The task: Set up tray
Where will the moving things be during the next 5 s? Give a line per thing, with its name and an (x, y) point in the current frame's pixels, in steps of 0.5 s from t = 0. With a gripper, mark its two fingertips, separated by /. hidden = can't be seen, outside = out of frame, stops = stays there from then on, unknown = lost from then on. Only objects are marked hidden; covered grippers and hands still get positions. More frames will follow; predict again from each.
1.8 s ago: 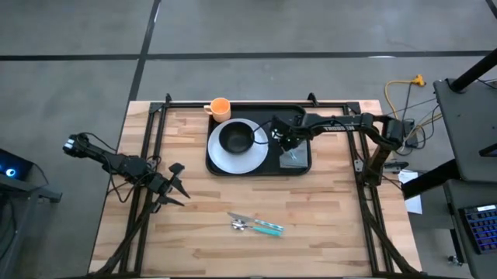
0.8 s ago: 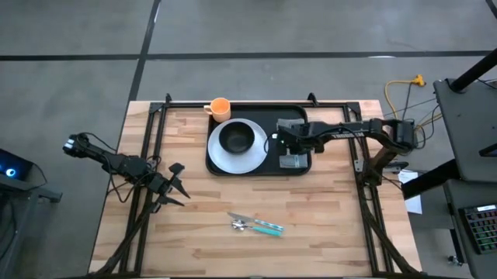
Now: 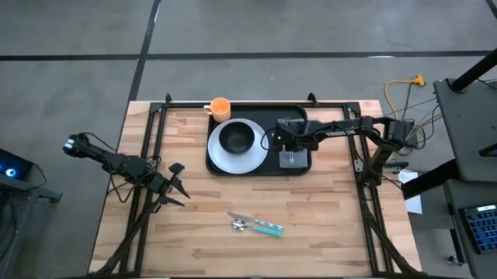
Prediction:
spoon with teal handle: (256, 229) (256, 229) (256, 229) (256, 229) (256, 229) (256, 229) (256, 229) (256, 229) (256, 229) (254, 228) (255, 208)
robot's right gripper: (289, 146)/(289, 146) (292, 147)/(292, 147) (289, 145)/(294, 145) (276, 144)/(280, 142) (262, 170)/(264, 166) (264, 208)/(265, 203) (261, 229)/(262, 224) (257, 233)/(258, 229) (258, 233)/(259, 230) (256, 231)/(256, 230) (252, 216)/(253, 215)

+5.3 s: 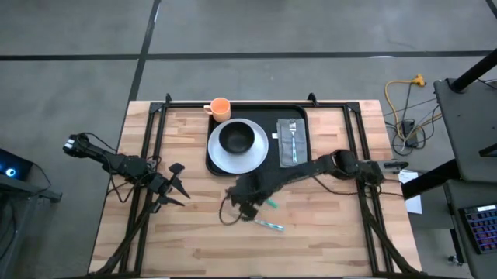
spoon with teal handle: (256, 195) (269, 158) (280, 142) stops
robot's right gripper: (258, 196)/(259, 195) (272, 159)/(273, 159) (281, 148)/(282, 148) (280, 143)/(281, 143) (283, 147)/(284, 147) (282, 148)/(287, 147) (283, 142)/(286, 142) (276, 152)/(280, 150) (270, 188)/(272, 186) (263, 218)/(264, 215) (258, 225)/(259, 222)

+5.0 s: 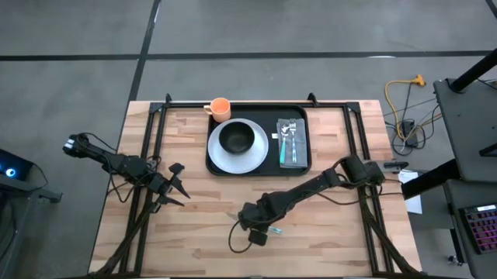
knife with blue patterned handle: (255, 222) (260, 212) (276, 180) (291, 157) (296, 144) (299, 142) stops
robot's right gripper: (258, 225)/(259, 222) (259, 220)/(259, 220) (272, 185)/(272, 185) (292, 161)/(292, 161) (295, 148)/(295, 148) (300, 147)/(301, 147) (300, 145)/(301, 145) (301, 143)/(306, 142) (290, 132)/(295, 131) (261, 158)/(264, 153) (261, 184)/(261, 178)

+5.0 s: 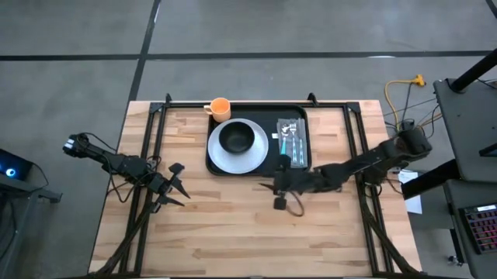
robot's right gripper: (260, 184)/(260, 179) (278, 178)/(277, 173) (298, 171)/(298, 165) (313, 176)/(313, 171) (320, 181)/(318, 177) (320, 185)/(318, 180) stops

